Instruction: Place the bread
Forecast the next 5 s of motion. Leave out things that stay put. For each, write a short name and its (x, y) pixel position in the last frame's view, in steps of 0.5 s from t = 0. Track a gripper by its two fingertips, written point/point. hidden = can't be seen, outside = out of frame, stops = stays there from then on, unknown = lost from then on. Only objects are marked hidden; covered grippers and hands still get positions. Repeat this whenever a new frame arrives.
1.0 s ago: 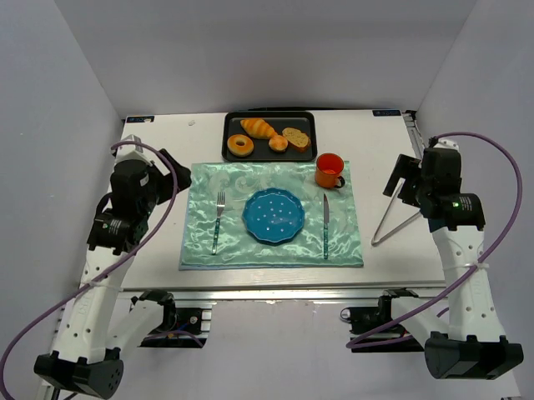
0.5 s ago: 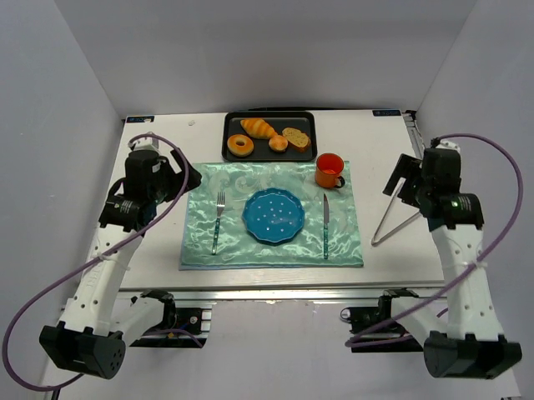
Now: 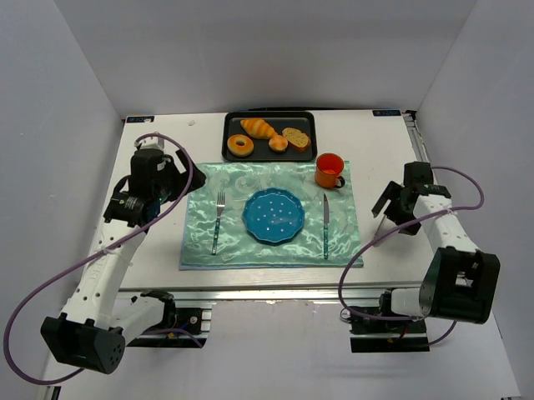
metal tongs: (404, 206) (403, 207) (402, 208) (402, 138) (315, 107) (289, 132) (288, 146) (288, 150) (285, 151) (284, 144) (285, 184)
small round bun: (278, 143) (278, 143) (278, 143) (278, 143) (278, 143) (278, 143) (278, 143) (278, 143) (278, 143) (277, 131) (268, 168)
robot's right gripper: (377, 216)/(400, 230) (376, 219)/(397, 233) (385, 221)/(396, 228) (402, 147)/(413, 154) (316, 118)/(327, 120) (287, 143)/(299, 142) (289, 156)/(303, 153) (287, 160)/(300, 157) (288, 164)/(295, 162) (287, 152)/(293, 150) (289, 193)/(296, 190)

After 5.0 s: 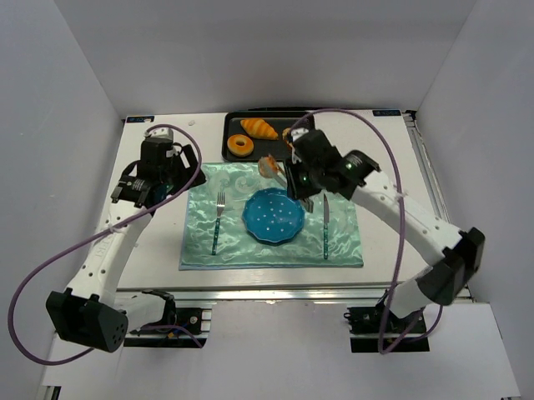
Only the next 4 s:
metal tongs: (285, 182) (285, 225) (282, 227) (278, 212) (341, 190) (401, 198) (390, 219) (395, 216) (395, 216)
small round bun: (268, 167) (270, 212) stops
robot's right gripper: (289, 193)/(296, 191) (288, 234)/(295, 232) (282, 237)/(295, 232) (280, 221)/(295, 216) (367, 179)/(384, 183) (388, 221)/(402, 227) (378, 234)/(395, 242) (388, 198)/(413, 212) (382, 180)/(406, 193)

